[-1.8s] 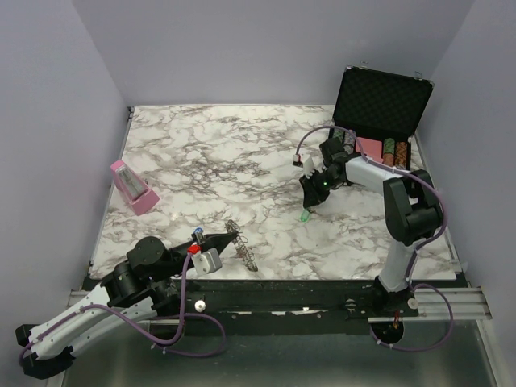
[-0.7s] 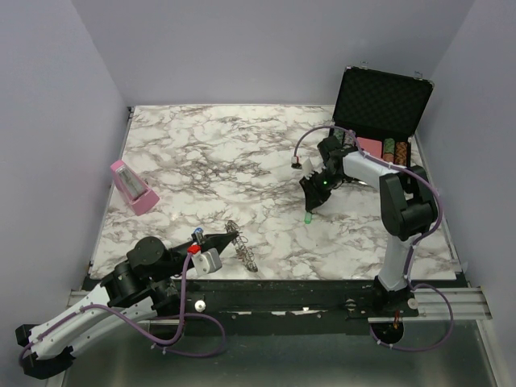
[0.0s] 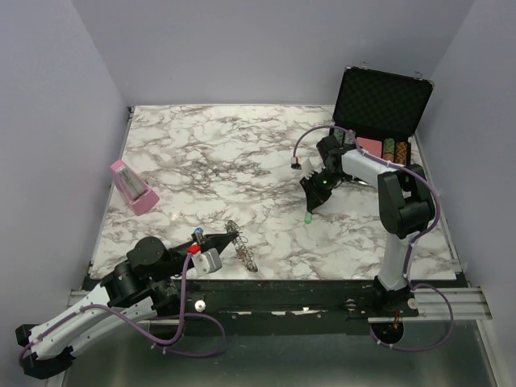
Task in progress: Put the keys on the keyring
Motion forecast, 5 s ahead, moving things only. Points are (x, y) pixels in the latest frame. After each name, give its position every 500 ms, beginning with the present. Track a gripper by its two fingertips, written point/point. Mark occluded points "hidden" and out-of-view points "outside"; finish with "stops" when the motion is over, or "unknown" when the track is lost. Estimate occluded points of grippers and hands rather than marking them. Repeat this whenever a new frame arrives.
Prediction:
large metal keyring with small rings: (242, 246) (242, 246) (242, 246) (242, 246) (242, 246) (241, 245) (239, 244) (238, 243) (254, 237) (258, 237) (264, 240)
key with green tag: (308, 216) (308, 216) (308, 216) (308, 216) (308, 216) (307, 208) (303, 188) (299, 198) (304, 219) (305, 227) (303, 226)
robot's left gripper: (239, 234)/(239, 234) (239, 234)/(239, 234) (239, 234)/(239, 234) (239, 234)/(239, 234) (239, 234)/(239, 234) (239, 234)/(239, 234) (236, 232)/(236, 232) (233, 229)/(233, 229) (251, 225)/(251, 225) (257, 223)/(257, 223) (267, 223)/(267, 223)
robot's right gripper: (308, 210)/(309, 209) (309, 208)/(309, 207) (309, 209)/(310, 208) (309, 210)/(310, 209) (309, 209)/(310, 208) (308, 208)/(308, 208) (302, 181)/(302, 181) (303, 192)/(303, 192) (308, 216)/(308, 216) (308, 225)/(308, 225) (306, 205)/(306, 205)

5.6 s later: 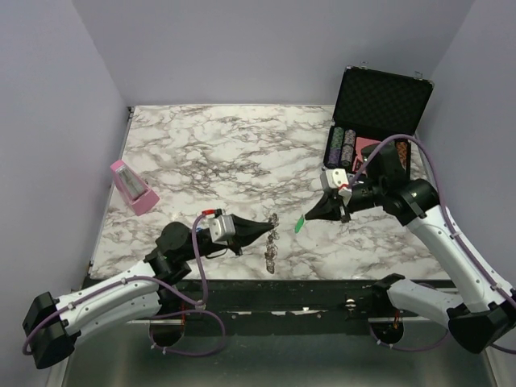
large metal keyring with small rings: (272, 244) (281, 237) (288, 235) stops
robot's left gripper: (274, 225)/(274, 225) (284, 220)/(284, 220) (288, 219)/(288, 219) (289, 221)/(289, 221) (290, 222)/(290, 222) (290, 222)/(290, 222) (290, 223)/(290, 223) (291, 223)/(291, 223) (291, 223)/(291, 223) (289, 222)/(289, 222) (287, 221)/(287, 221)
robot's right gripper: (305, 216)/(305, 216) (302, 213)/(302, 213) (300, 215)/(300, 215) (299, 218)/(299, 218) (298, 220)/(298, 220) (298, 220)/(298, 220) (298, 220)/(298, 220) (298, 221)/(298, 221) (297, 219)/(297, 219) stops

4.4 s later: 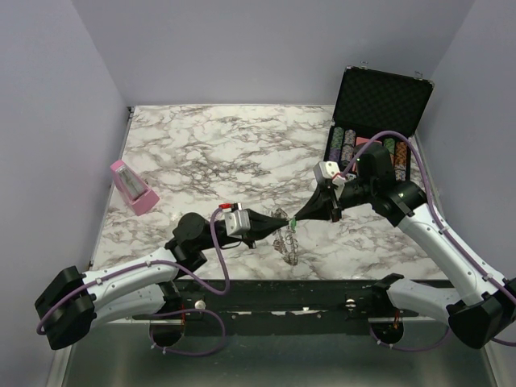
key with green tag: (293, 223) (292, 223) (289, 223) (288, 223) (287, 223) (288, 223) (288, 223) (288, 223) (288, 223) (285, 222) (281, 221)
robot's left gripper: (289, 222)/(289, 222) (287, 220)/(287, 220) (284, 220)/(284, 220) (284, 219)/(284, 219) (284, 218)/(284, 218) (285, 217)/(285, 217) (285, 216)/(285, 216) (285, 215)/(285, 215) (285, 212)/(285, 212) (283, 209)/(283, 209) (278, 209)/(278, 209)

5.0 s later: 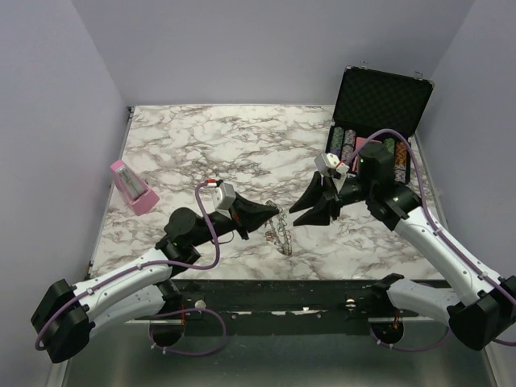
large metal keyring with small rings: (278, 229) (283, 236) (284, 236) (285, 238) (287, 239) (291, 235) (300, 229) (300, 232) (298, 234) (294, 232) (293, 224)
key with green tag: (281, 221) (286, 224) (287, 223) (288, 225) (288, 226) (294, 223) (303, 219) (304, 221) (301, 224) (297, 221) (297, 212)
robot's left gripper: (278, 209)/(278, 209) (283, 214)/(283, 214) (285, 215)/(285, 215) (286, 215)/(286, 215) (283, 211)/(285, 219) (280, 205)/(285, 220) (290, 203)/(295, 217) (302, 213)/(303, 216) (303, 217)/(303, 217) (294, 213)/(294, 213) (295, 197)/(295, 197)
robot's right gripper: (293, 223)/(289, 211) (291, 222)/(288, 212) (289, 217)/(287, 212) (288, 215)/(288, 215) (289, 218)/(289, 218) (295, 213)/(295, 213) (303, 213)/(303, 213) (303, 213)/(303, 213) (302, 217)/(301, 211) (303, 212)/(300, 195) (299, 196)/(298, 181)

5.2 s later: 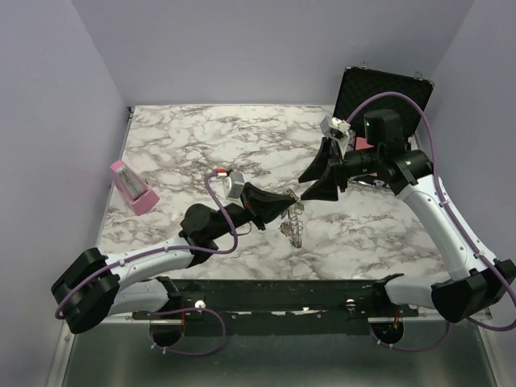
large metal keyring with small rings: (293, 219) (292, 226) (291, 229) (293, 229) (292, 229) (288, 231) (287, 231) (287, 231) (290, 228) (296, 222) (302, 220)
key with green tag: (298, 207) (296, 214) (296, 217) (297, 218) (296, 218) (294, 220) (293, 220) (293, 220) (295, 216) (300, 211) (305, 210)
robot's left gripper: (295, 197)/(295, 197) (292, 206)/(292, 206) (292, 207)/(292, 207) (293, 208)/(293, 208) (292, 207)/(292, 207) (293, 208)/(293, 208) (290, 210)/(290, 210) (292, 209)/(292, 209) (292, 206)/(292, 206) (276, 197)/(282, 212) (294, 200)/(299, 212)
robot's right gripper: (301, 196)/(298, 181) (304, 211)/(298, 196) (300, 213)/(296, 205) (298, 208)/(297, 208) (296, 210)/(296, 210) (297, 213)/(294, 211) (299, 208)/(295, 203) (294, 212)/(292, 209) (293, 207)/(293, 207) (299, 203)/(299, 203) (304, 202)/(304, 202)

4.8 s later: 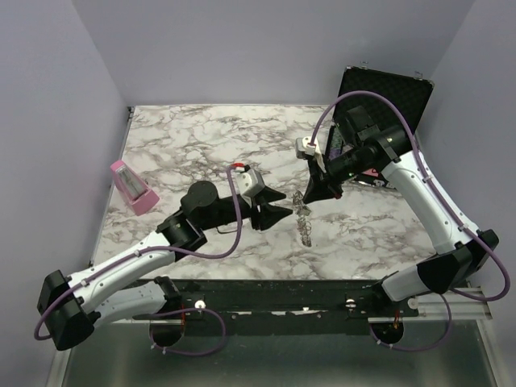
large metal keyring with small rings: (302, 219) (301, 222) (301, 225) (301, 223) (298, 225) (294, 228) (291, 228) stops
key with green tag: (305, 210) (306, 211) (307, 213) (306, 214) (300, 216) (295, 219) (292, 219) stops
robot's left gripper: (286, 196)/(293, 210) (300, 201)/(302, 206) (303, 203)/(303, 203) (304, 204)/(304, 204) (294, 209)/(294, 209) (287, 211)/(287, 211) (288, 207)/(288, 207) (287, 207)/(287, 207) (289, 207)/(289, 207) (290, 207)/(290, 207) (286, 209)/(286, 209)
robot's right gripper: (303, 201)/(303, 201) (304, 202)/(304, 202) (305, 203)/(305, 203) (304, 205)/(304, 205) (303, 213)/(301, 207) (297, 216)/(294, 210) (296, 217)/(293, 212) (294, 213)/(294, 212) (293, 215)/(293, 215) (293, 215)/(292, 215) (299, 203)/(296, 197)

